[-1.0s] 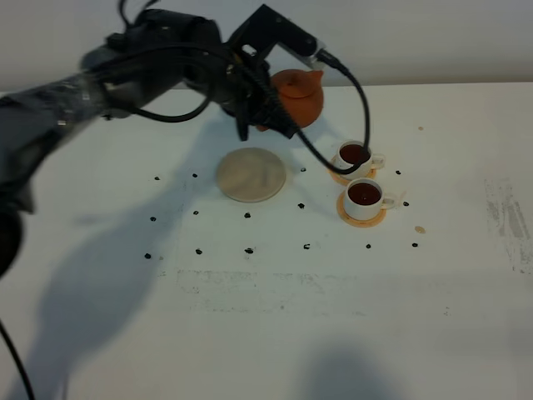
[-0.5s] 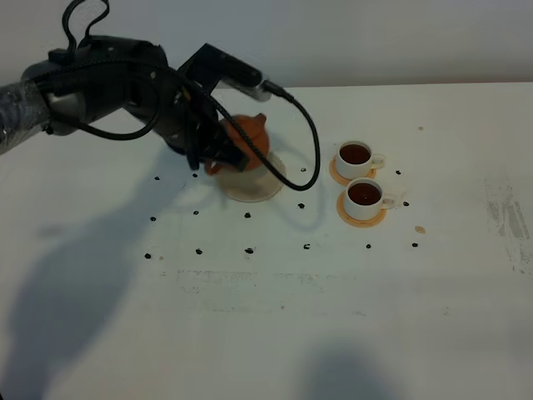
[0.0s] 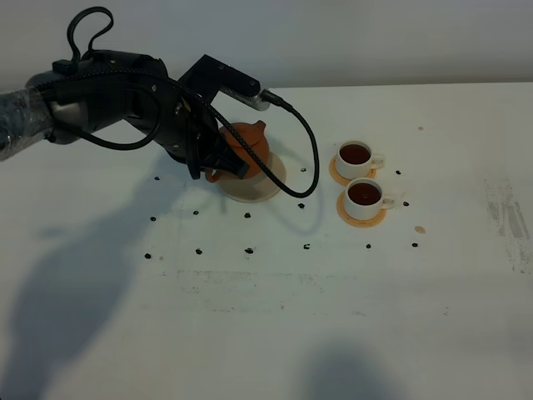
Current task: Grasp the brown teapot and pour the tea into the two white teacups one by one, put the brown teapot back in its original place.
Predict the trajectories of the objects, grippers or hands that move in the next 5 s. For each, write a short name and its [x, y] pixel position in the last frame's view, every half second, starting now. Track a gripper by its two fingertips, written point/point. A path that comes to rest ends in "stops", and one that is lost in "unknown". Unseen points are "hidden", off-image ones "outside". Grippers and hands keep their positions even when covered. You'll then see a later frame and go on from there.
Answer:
brown teapot: [240, 152] [242, 160] [243, 165] stops
black robot gripper: [220, 175]/[211, 168] [223, 183]/[214, 176] [226, 187]/[214, 177] [228, 189]/[210, 174] [149, 168]/[132, 154] [19, 157]/[7, 143] outside outside outside outside outside

